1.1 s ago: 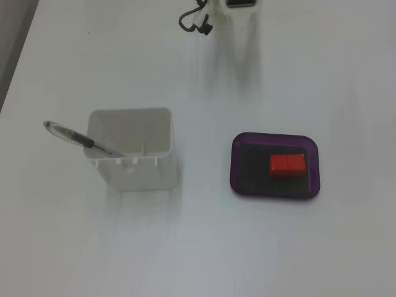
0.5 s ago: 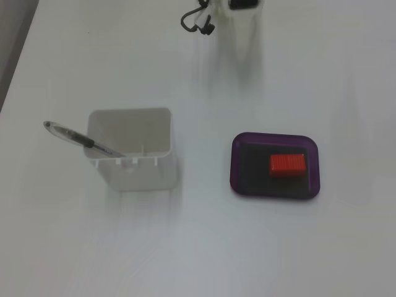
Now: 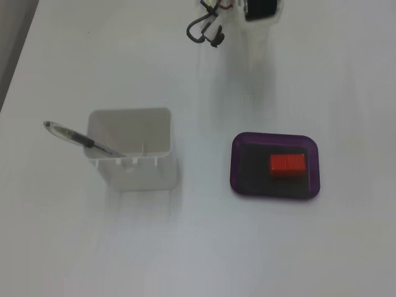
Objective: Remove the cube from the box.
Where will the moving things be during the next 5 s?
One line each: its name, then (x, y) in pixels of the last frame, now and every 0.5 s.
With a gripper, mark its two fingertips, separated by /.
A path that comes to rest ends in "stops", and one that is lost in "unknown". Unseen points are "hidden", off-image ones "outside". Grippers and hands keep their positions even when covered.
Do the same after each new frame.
red block: (288, 166) (288, 166) (288, 166) (286, 161) (272, 135) (252, 99) (254, 84) (256, 91) (254, 95) stops
gripper: (251, 67)/(254, 72) (288, 113)/(299, 125) (290, 151)/(294, 167) (288, 155)/(290, 161) (296, 131)/(298, 135) (254, 92)/(255, 96) (251, 84)/(251, 88) (267, 84)/(269, 91) (244, 78)/(244, 89) (240, 28)/(241, 32) (235, 47)/(235, 52)

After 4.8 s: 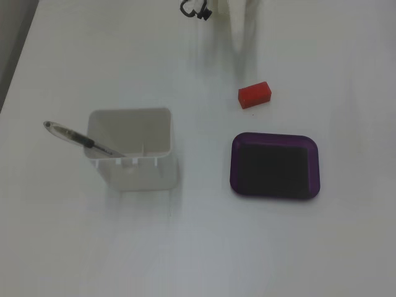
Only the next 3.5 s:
gripper: (238, 40)/(238, 43) (233, 52)/(233, 57) (233, 52)/(233, 53) stops

